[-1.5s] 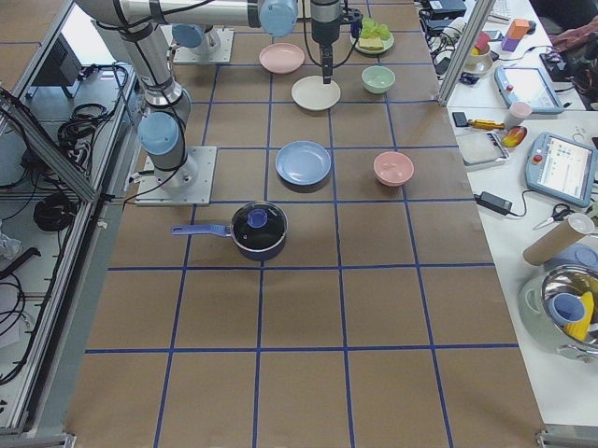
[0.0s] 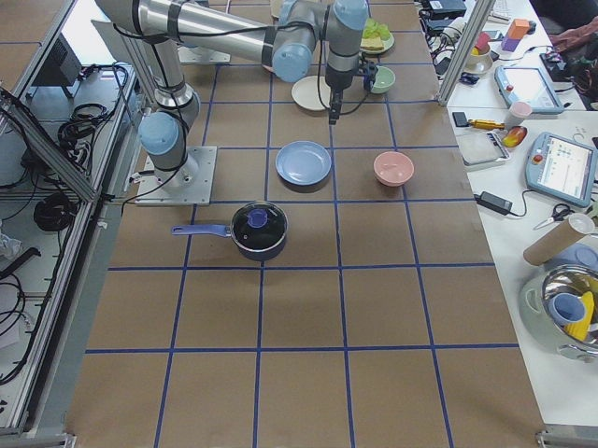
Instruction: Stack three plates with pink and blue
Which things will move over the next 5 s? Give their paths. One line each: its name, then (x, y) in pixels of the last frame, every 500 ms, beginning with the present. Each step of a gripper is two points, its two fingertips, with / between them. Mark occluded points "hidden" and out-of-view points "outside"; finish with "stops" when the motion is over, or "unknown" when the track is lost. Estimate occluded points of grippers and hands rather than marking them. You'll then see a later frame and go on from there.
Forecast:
blue plate: (303, 162) (303, 162) (303, 162) (303, 162) (303, 162) (303, 162) (306, 163) (310, 163) (318, 154) (328, 144) (329, 137)
pink plate: (281, 58) (281, 58) (281, 58) (281, 58) (281, 58) (282, 58) (297, 53) (312, 47) (318, 63) (323, 82) hidden
right gripper: (333, 124)/(333, 119) (325, 149)/(325, 143) (318, 173)/(318, 167) (312, 189)/(312, 182) (308, 193)/(308, 187) (306, 191)/(306, 187) (307, 189)/(307, 185) (309, 187)/(309, 184) (317, 178)/(318, 175) (326, 168)/(327, 165) (328, 160)/(328, 157)
left gripper: outside outside (289, 62)/(289, 57) (286, 67)/(286, 63) (283, 73)/(283, 69) (283, 72)/(283, 70) (297, 66)/(297, 63) (311, 60)/(311, 57) (317, 76)/(317, 73) (321, 96)/(321, 93) (320, 85)/(320, 81)

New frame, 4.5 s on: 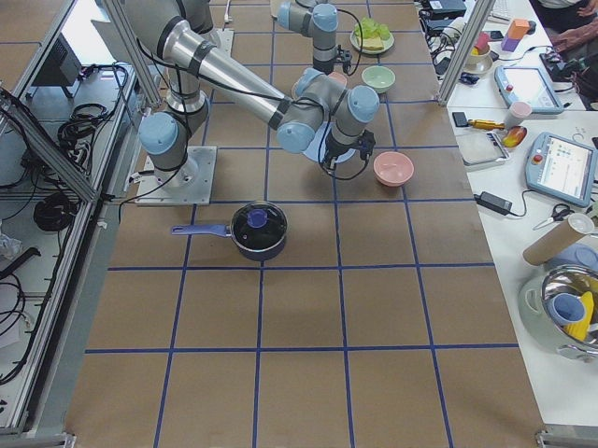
blue plate: (329, 143) (329, 136) (330, 125) (330, 105) (331, 86) (326, 85) (321, 88) (317, 90) stops
pink plate: (323, 83) hidden hidden hidden (316, 93) stops
right gripper: (327, 167)/(328, 164) (328, 160)/(329, 157) (327, 146)/(328, 144) (325, 122)/(325, 120) (323, 98)/(323, 95) (326, 99)/(325, 96) (329, 104)/(328, 100) (333, 108)/(331, 105) (334, 101)/(332, 97) (334, 90)/(332, 88) (336, 84)/(333, 81)
left gripper: (321, 97)/(321, 94) (320, 84)/(320, 80) (319, 75)/(319, 70) outside outside outside outside outside outside outside outside

